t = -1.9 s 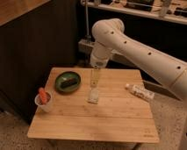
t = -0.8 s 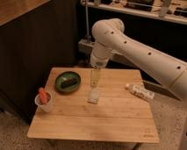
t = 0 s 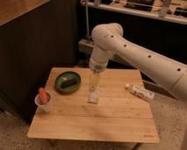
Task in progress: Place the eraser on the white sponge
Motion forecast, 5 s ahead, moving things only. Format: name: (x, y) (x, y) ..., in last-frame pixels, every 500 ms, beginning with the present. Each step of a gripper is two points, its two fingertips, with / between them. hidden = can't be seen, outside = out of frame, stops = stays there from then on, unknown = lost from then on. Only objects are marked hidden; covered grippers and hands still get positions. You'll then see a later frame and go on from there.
robot's right gripper: (93, 72)/(93, 91) (92, 75)/(92, 93) (91, 79)/(92, 98) (90, 81)/(92, 100) (90, 83)/(93, 102) (88, 84)/(93, 103) (86, 86)/(90, 105) (87, 87)/(91, 106) (86, 82)/(91, 100) (83, 68)/(89, 85) (82, 66)/(88, 83)

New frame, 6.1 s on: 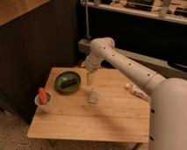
robot's right gripper: (83, 68)/(89, 84) (79, 63)/(83, 80) (77, 59)/(80, 76) (77, 59)/(79, 75) (75, 60)/(78, 75) (75, 60)/(78, 75) (74, 61)/(77, 77) (75, 62)/(76, 77) (79, 60)/(72, 76) (77, 63)/(71, 78) (78, 63)/(66, 74)

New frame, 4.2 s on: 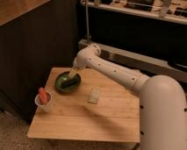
robot's right gripper: (78, 61)/(71, 75) (77, 63)/(70, 78) (78, 63)/(64, 70) (78, 65)/(62, 68) (78, 66)/(64, 61) (76, 67)/(67, 52) (76, 67)/(66, 52) (78, 65)/(62, 53) (79, 68)/(62, 57) (75, 70)/(59, 59) (73, 76)/(61, 64)

